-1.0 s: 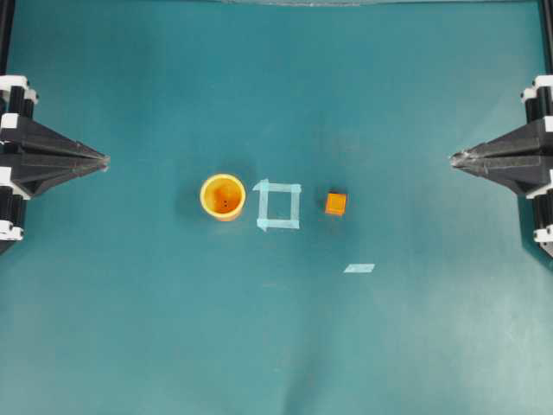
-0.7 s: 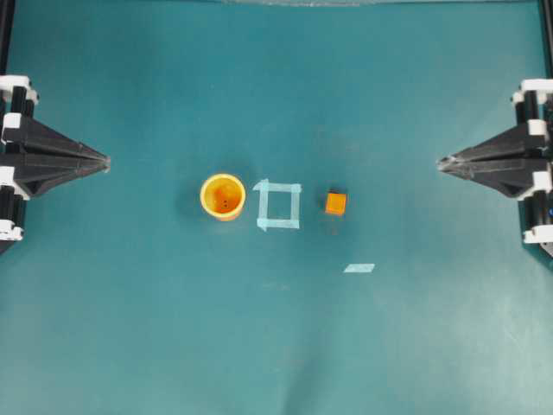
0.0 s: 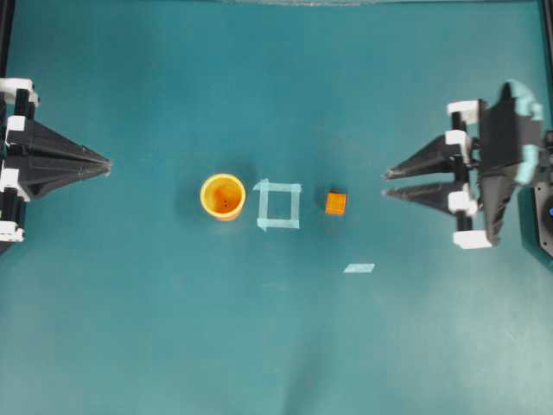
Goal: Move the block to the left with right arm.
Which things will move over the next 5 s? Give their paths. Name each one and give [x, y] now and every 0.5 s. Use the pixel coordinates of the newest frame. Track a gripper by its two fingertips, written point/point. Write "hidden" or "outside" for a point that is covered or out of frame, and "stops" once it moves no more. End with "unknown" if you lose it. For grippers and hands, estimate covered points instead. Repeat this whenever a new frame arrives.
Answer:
orange block: [336, 203] [336, 203] [336, 203] [311, 195] [287, 186] [207, 180] [155, 179] [122, 181] [102, 182] stops
left gripper: [111, 163]/[111, 170] [111, 163]/[111, 170] [111, 163]/[111, 170] [111, 163]/[111, 170] [111, 163]/[111, 170] [110, 162]/[109, 169] [106, 161]/[105, 168] [102, 159]/[101, 166] [99, 158]/[98, 165] stops
right gripper: [385, 176]/[383, 193] [344, 176]/[344, 209] [334, 184]/[333, 220] [312, 178]/[309, 209] [289, 171]/[286, 199] [208, 166]/[205, 193] [156, 165]/[153, 192] [123, 167]/[119, 194] [102, 168]/[98, 195] stops

